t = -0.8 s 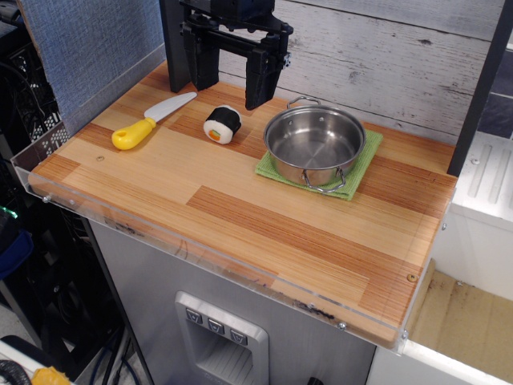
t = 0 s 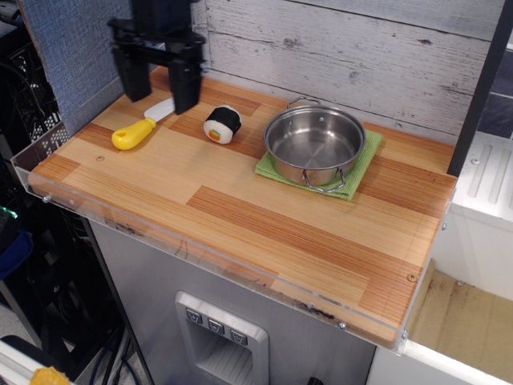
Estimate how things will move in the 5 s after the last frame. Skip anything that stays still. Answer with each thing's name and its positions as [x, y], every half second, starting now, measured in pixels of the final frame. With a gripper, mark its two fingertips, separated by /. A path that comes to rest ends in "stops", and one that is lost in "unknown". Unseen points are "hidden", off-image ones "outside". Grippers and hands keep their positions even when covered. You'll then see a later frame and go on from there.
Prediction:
toy knife with yellow handle: [152, 120] [152, 120] [152, 120] [152, 120] [149, 100] [210, 97] [325, 138] [438, 195] [438, 222] [411, 221] [393, 225]
black robot gripper: [139, 99]/[184, 111] [119, 113]/[161, 126] [99, 127]/[138, 142] [115, 132]/[145, 144] [119, 113]/[147, 122] [175, 112]/[208, 122] [288, 157]/[328, 171] [405, 220]/[450, 236] [407, 244]/[448, 263] [383, 242]/[421, 261] [365, 245]/[403, 264]

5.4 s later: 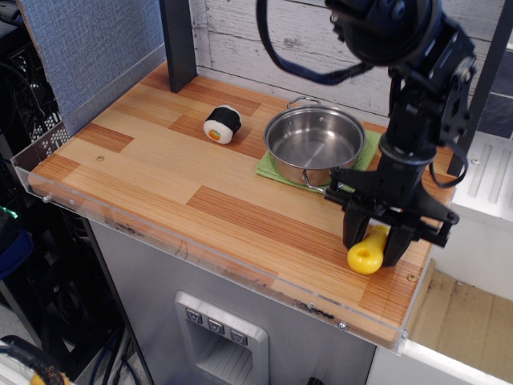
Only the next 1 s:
black robot gripper: [352, 247]/[389, 265] [338, 240]/[397, 264] [317, 165]/[390, 185]

